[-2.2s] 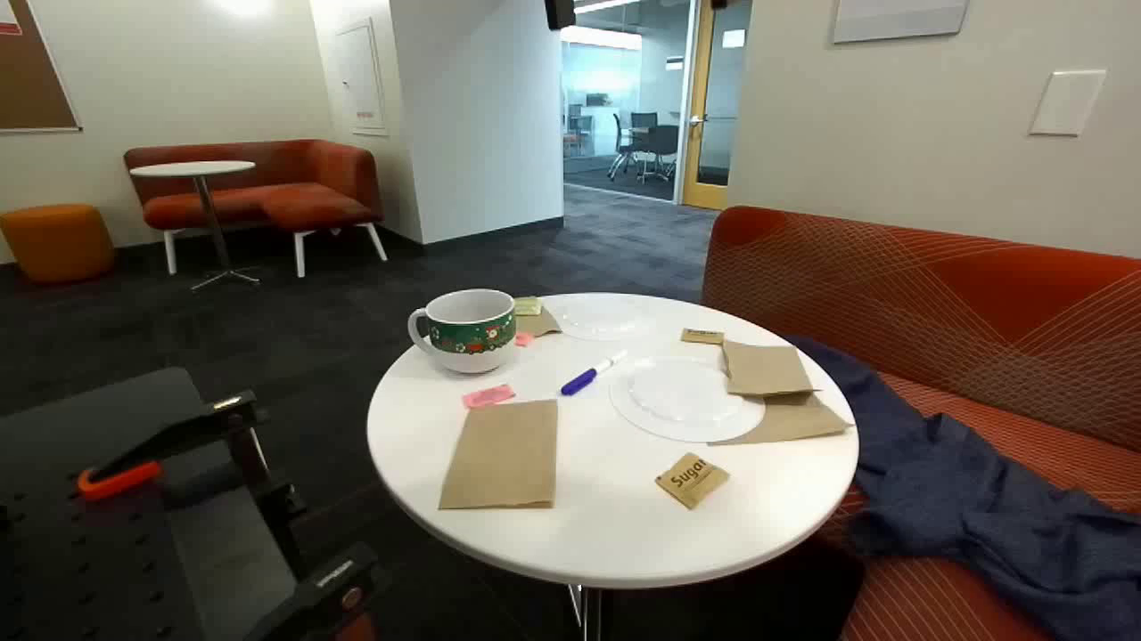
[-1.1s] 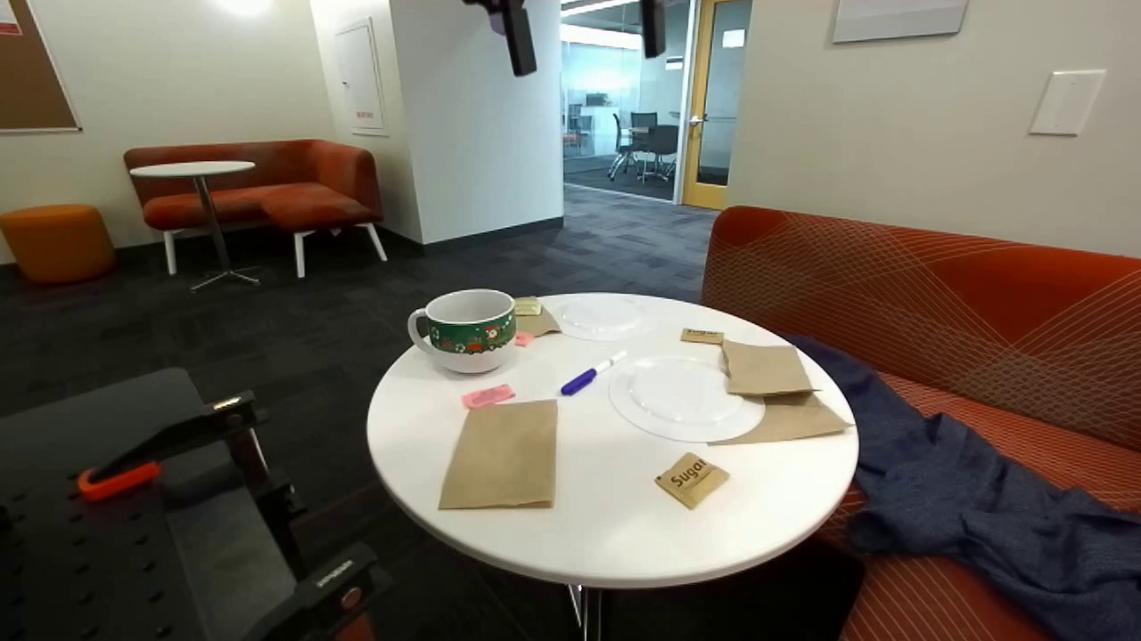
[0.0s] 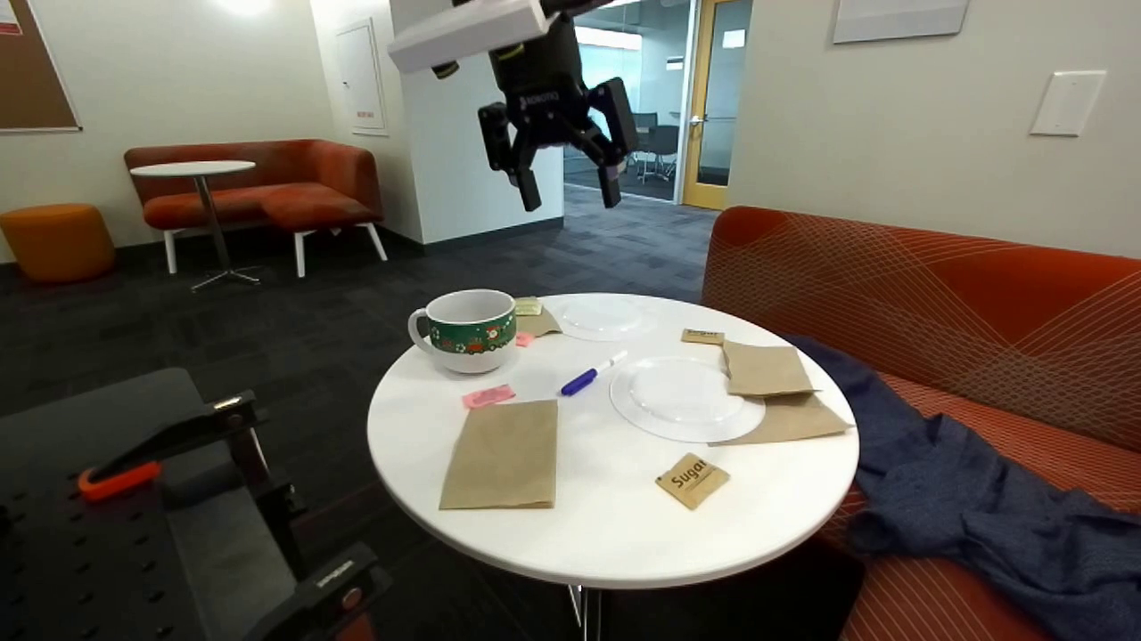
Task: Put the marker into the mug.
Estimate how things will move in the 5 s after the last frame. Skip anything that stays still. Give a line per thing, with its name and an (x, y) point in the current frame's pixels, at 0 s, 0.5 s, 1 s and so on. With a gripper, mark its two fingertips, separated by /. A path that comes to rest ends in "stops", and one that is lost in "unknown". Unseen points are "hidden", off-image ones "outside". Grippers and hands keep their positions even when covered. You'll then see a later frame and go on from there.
white marker with blue cap: (594, 374) (594, 374) (594, 374) (594, 374) (594, 374) (594, 374) (592, 372) (595, 366) (584, 312) (565, 258) (527, 248)
gripper: (610, 204)/(537, 208) (628, 252)/(563, 248) (625, 295)/(566, 287) (619, 325)/(563, 313) (616, 355)/(563, 339) (617, 373)/(570, 357) (607, 373)/(589, 367) (603, 369)/(596, 366) (601, 322)/(593, 321) (565, 254)/(556, 255) (482, 221)/(473, 221)

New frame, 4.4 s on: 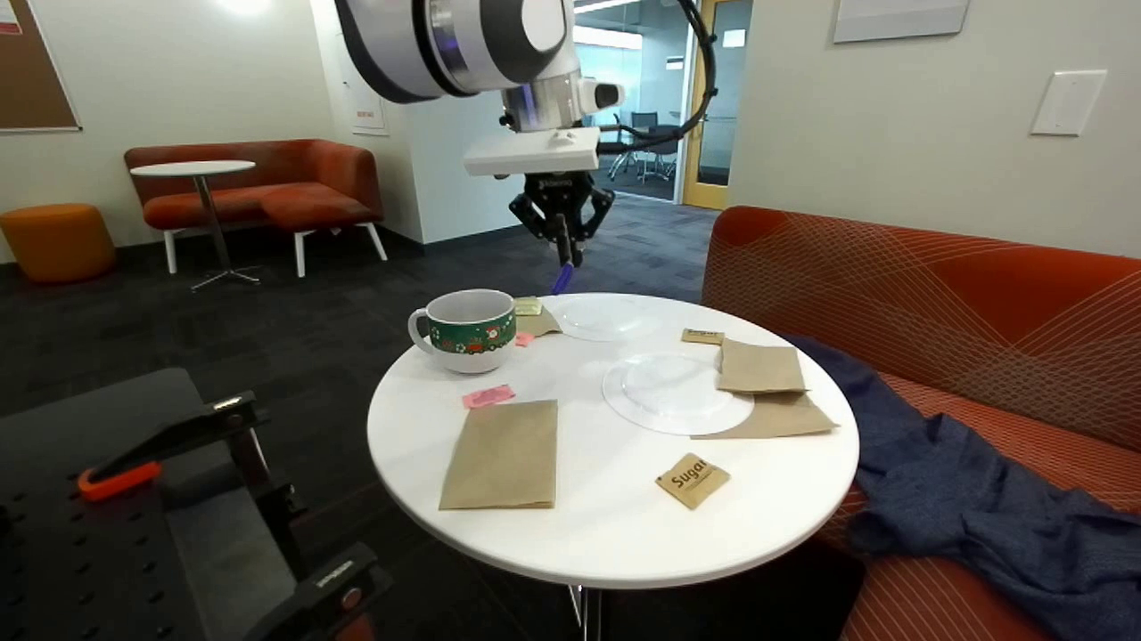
white marker with blue cap: (572, 260) (534, 250) (496, 240) (465, 239) (448, 255) (461, 261) (467, 283) (457, 315) stops
gripper: (578, 265)/(569, 266) (496, 227)/(487, 227) (466, 210)/(457, 210) (468, 238)/(459, 238) (449, 247)/(440, 246) (463, 256)/(455, 256) (472, 271)/(464, 272) (486, 269)/(452, 272) (516, 240)/(461, 243) (553, 177)/(493, 180) (599, 133)/(530, 138)

